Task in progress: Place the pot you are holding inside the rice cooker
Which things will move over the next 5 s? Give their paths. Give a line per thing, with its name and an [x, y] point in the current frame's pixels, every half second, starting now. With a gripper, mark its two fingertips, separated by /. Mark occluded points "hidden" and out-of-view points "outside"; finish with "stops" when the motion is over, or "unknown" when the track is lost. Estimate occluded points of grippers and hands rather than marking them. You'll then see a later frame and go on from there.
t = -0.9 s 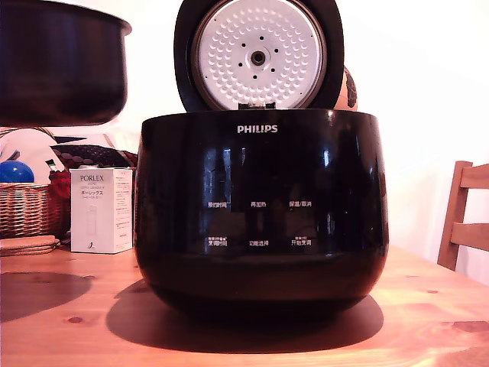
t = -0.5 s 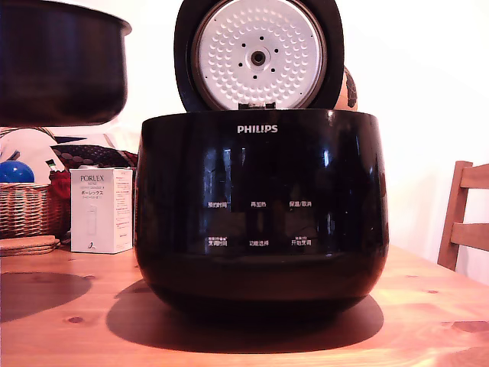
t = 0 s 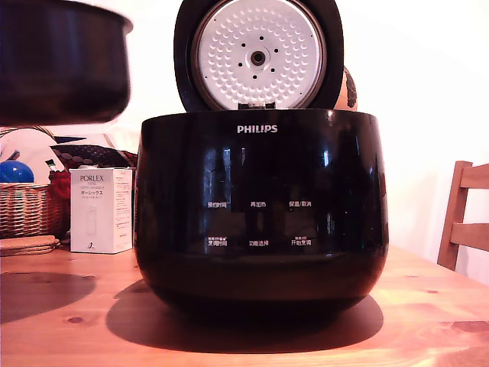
black inner pot: [47, 62] [98, 34] [170, 20] [207, 36] [245, 53] [246, 58] [249, 83] [250, 94] [250, 113] [252, 115] [253, 138]
black robot gripper: outside [37, 23]/[42, 17] [117, 27]/[123, 21] [152, 46]/[159, 40] [187, 66]/[195, 60] [183, 69]/[192, 63] [188, 95]/[197, 90] [189, 106]/[199, 101] [186, 118]/[197, 113] [189, 117]/[198, 112] [191, 112]/[202, 107]

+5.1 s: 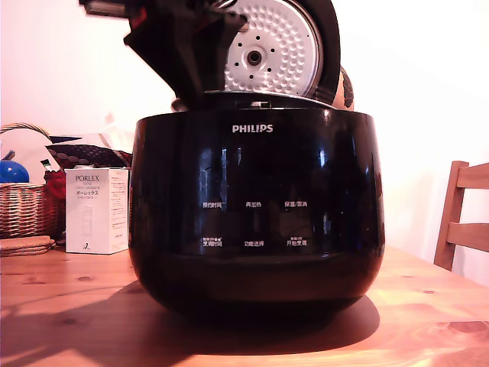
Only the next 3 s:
black inner pot: [253, 143] [255, 156] stops
black robot gripper: [192, 111]/[203, 106] [194, 92]/[212, 86] [191, 86]/[199, 84] [164, 95]/[171, 94] [174, 97]/[183, 96] [174, 118]/[186, 116] [174, 122]/[186, 120]

